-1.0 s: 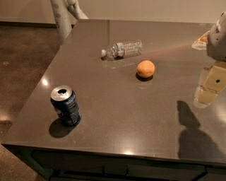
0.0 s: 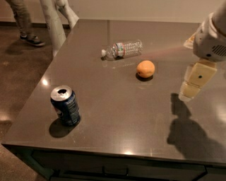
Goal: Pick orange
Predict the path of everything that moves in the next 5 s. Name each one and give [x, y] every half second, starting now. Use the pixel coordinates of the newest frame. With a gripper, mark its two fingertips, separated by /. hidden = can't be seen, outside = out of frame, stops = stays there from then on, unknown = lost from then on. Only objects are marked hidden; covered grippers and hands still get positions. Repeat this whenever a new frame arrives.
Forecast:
orange: [146, 69] [146, 69] [146, 69] [146, 69] [146, 69] [146, 69] [146, 69] [146, 69] [146, 68] [145, 64] [145, 58]
robot gripper: [183, 99]/[185, 45] [171, 93]/[178, 45] [162, 88]/[172, 46] [155, 85]/[165, 49] [149, 84]/[159, 51] [144, 84]/[153, 54] [139, 84]/[147, 57] [140, 79]/[145, 62] [141, 76]/[144, 62] [141, 72]/[144, 58] [141, 67]/[143, 52]

